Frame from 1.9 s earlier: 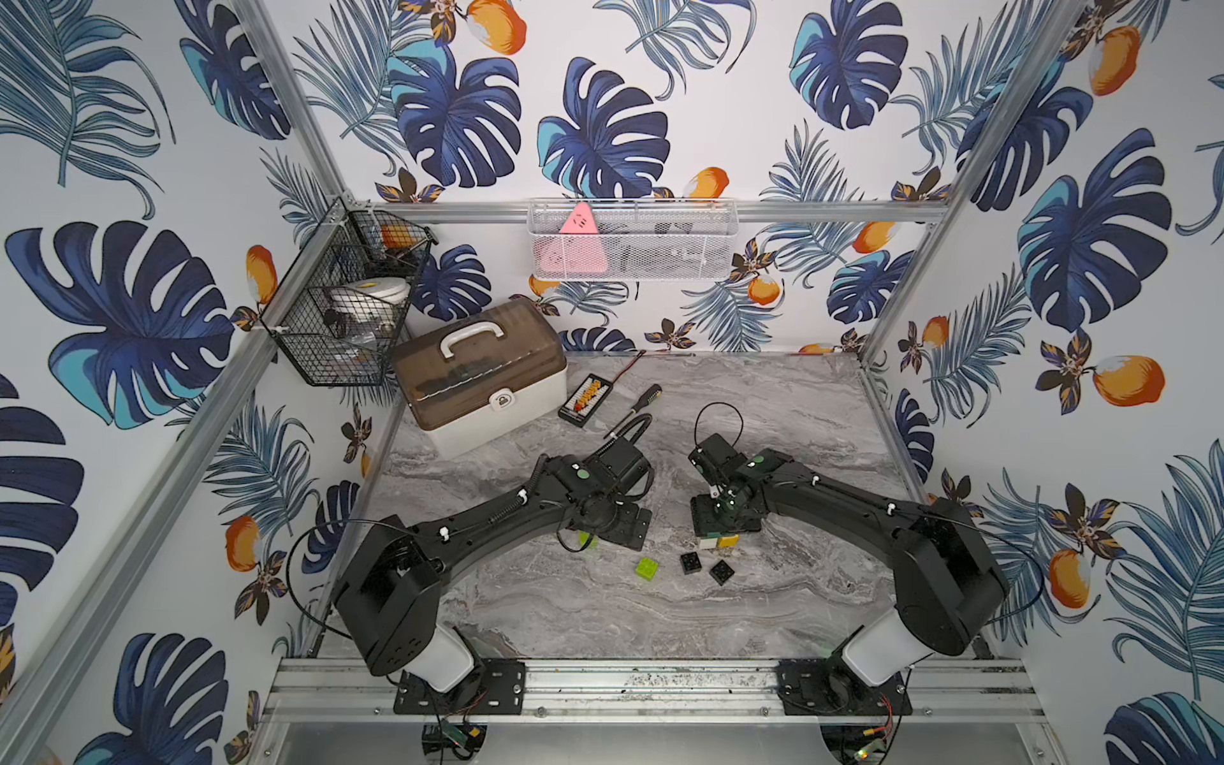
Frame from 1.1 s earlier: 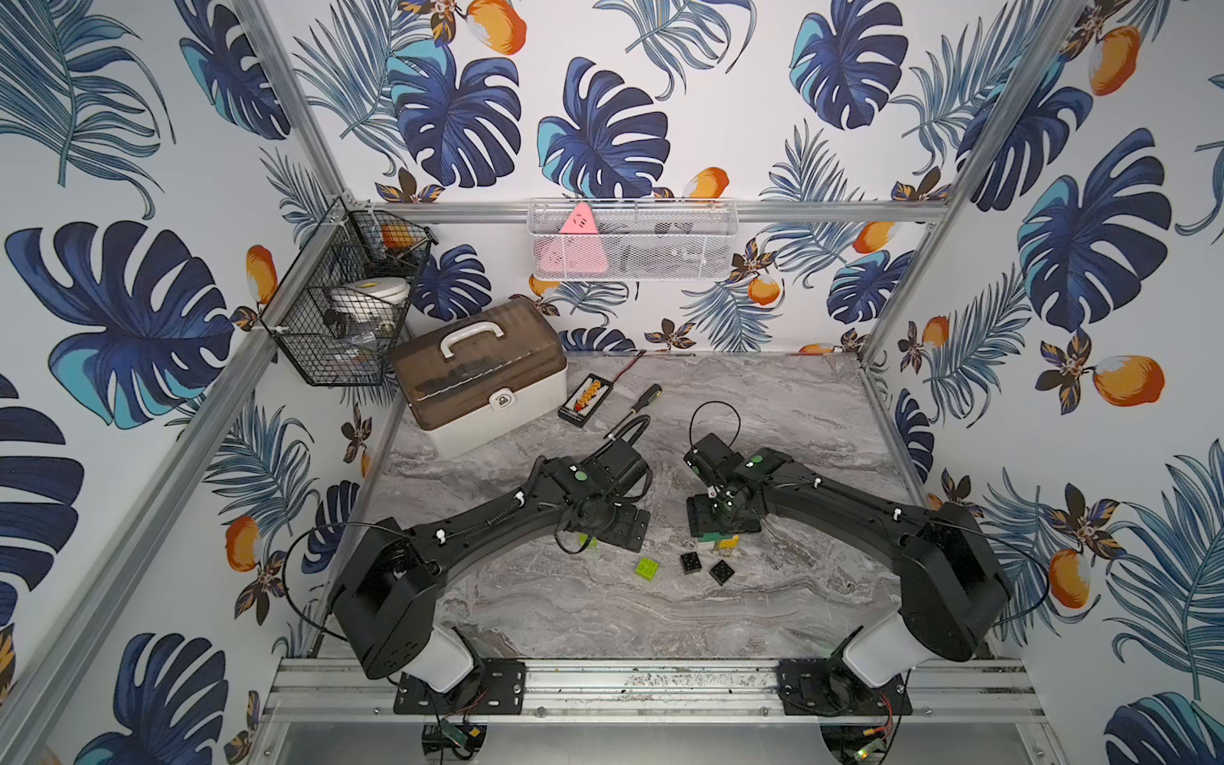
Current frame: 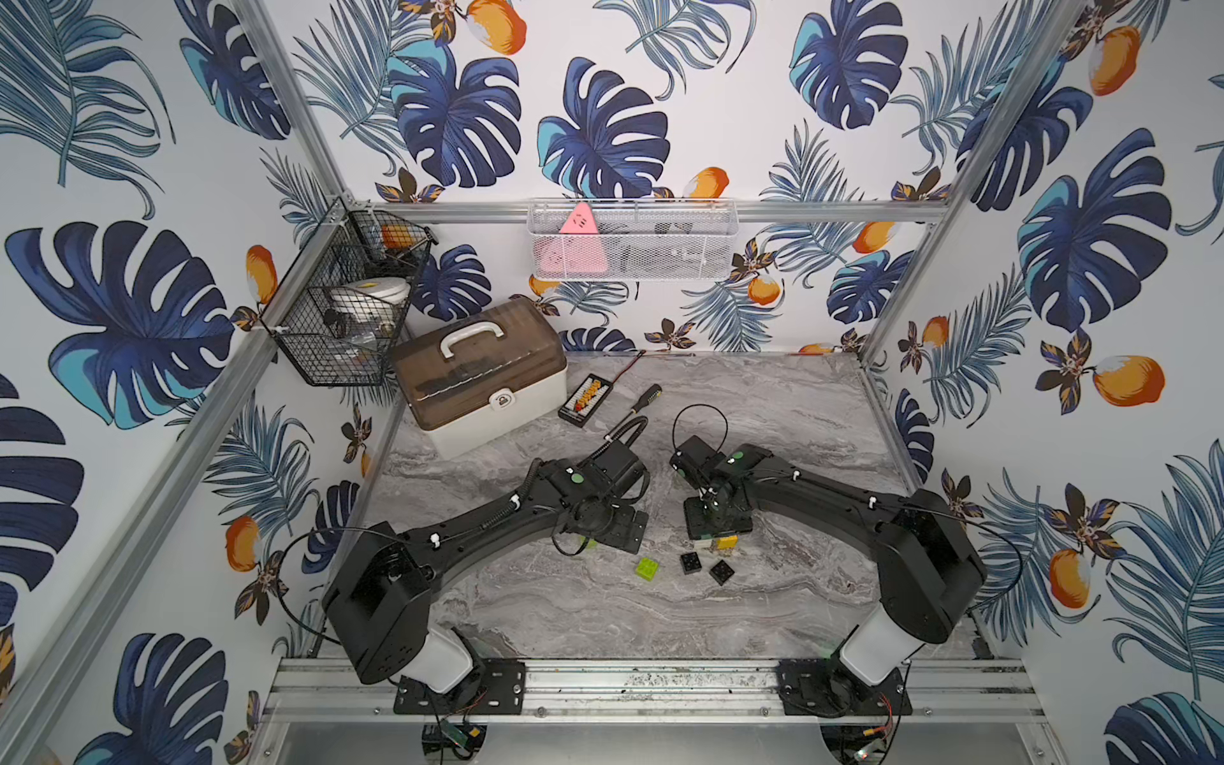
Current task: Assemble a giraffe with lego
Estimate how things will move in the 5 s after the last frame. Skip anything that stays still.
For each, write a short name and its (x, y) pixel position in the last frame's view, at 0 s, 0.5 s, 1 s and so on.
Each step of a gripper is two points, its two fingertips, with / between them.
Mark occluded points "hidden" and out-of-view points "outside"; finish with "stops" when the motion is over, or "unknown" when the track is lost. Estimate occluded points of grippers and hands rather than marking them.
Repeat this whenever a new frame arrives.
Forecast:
robot's right gripper: (695, 531)/(727, 527) (697, 535)/(730, 532) (698, 536)/(731, 534) (699, 537)/(731, 533) (693, 517)/(724, 514) (692, 514)/(722, 511) (687, 514)/(723, 512) (691, 527)/(729, 526) (693, 525)/(733, 526) (716, 518)/(756, 524) (719, 522)/(758, 528)

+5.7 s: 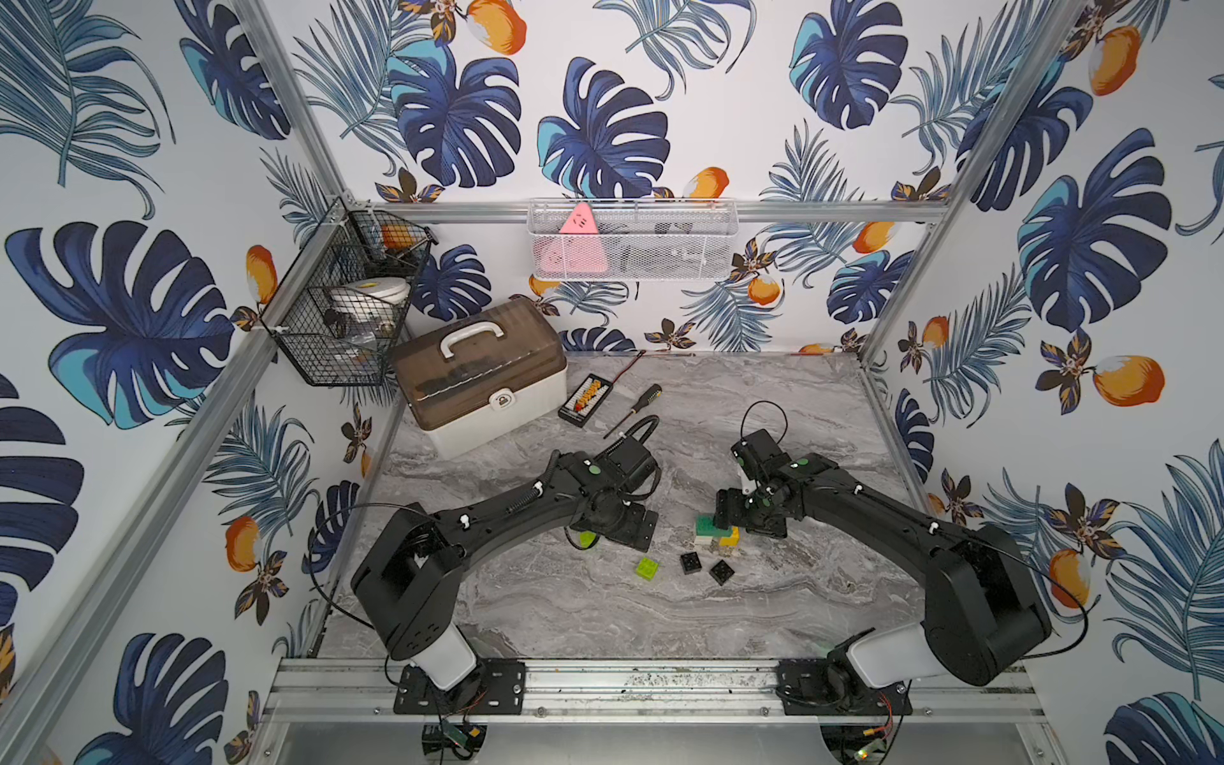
robot's left gripper: (599, 525)/(646, 540) (566, 521)/(614, 531) (563, 536)/(601, 541) (573, 537)/(597, 537) (574, 538)/(597, 538) (575, 528)/(590, 527) (654, 496)/(670, 496) (676, 506)/(692, 507) (664, 502)/(681, 503) (670, 508)/(686, 510) (693, 512)/(709, 516)
robot's right gripper: (716, 522)/(754, 528) (718, 510)/(757, 518) (708, 513)/(756, 522) (711, 509)/(759, 515) (716, 509)/(764, 515) (721, 506)/(769, 511) (748, 516)/(796, 527) (744, 526)/(791, 535) (741, 540)/(787, 551) (731, 540)/(777, 550) (725, 526)/(770, 537)

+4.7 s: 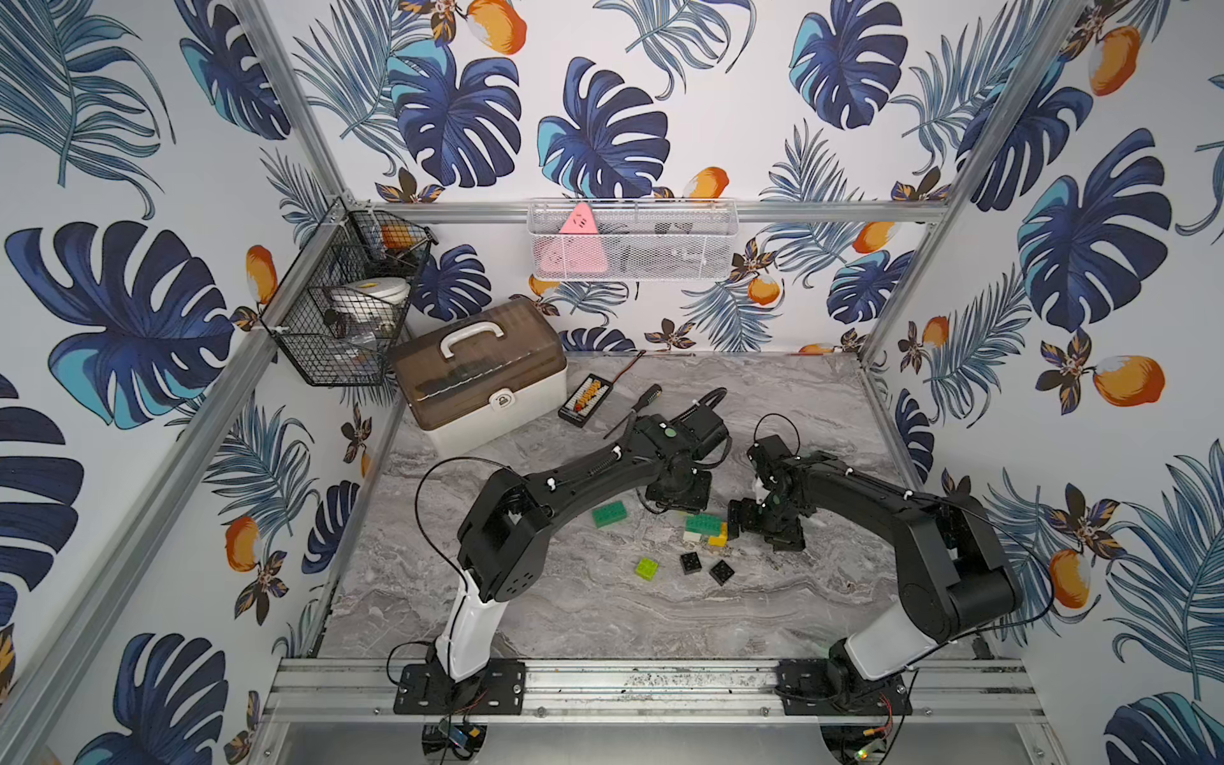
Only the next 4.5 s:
robot's left gripper: (681, 505)/(697, 508) (690, 512)/(706, 517) (685, 516)/(700, 521) (685, 516)/(700, 521) (683, 519)/(699, 525) (687, 520)/(703, 525) (685, 522)/(701, 528) (696, 522)/(711, 527) (700, 519)/(716, 525) (703, 517)/(724, 525)
robot's right gripper: (727, 538)/(772, 548) (726, 522)/(770, 534) (726, 515)/(771, 527) (730, 507)/(774, 519) (739, 497)/(784, 510) (742, 500)/(788, 512) (744, 497)/(791, 509) (751, 485)/(798, 497) stops

